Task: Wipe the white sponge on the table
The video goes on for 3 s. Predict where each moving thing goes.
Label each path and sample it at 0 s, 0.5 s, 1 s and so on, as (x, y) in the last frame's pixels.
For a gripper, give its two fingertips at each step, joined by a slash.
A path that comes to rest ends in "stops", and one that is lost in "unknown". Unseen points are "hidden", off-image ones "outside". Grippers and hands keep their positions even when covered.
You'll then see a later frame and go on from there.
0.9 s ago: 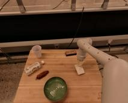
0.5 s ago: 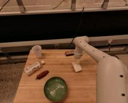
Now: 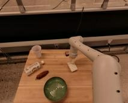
white sponge: (72, 67) (68, 70) (70, 74) (76, 73) (77, 69) (76, 67) (73, 67)
robot's right gripper: (71, 64)/(70, 63) (66, 67)/(65, 67) (67, 70)/(67, 70) (75, 69)/(75, 69) (78, 66)/(77, 65) (74, 64)/(74, 64) (70, 65)/(69, 64)

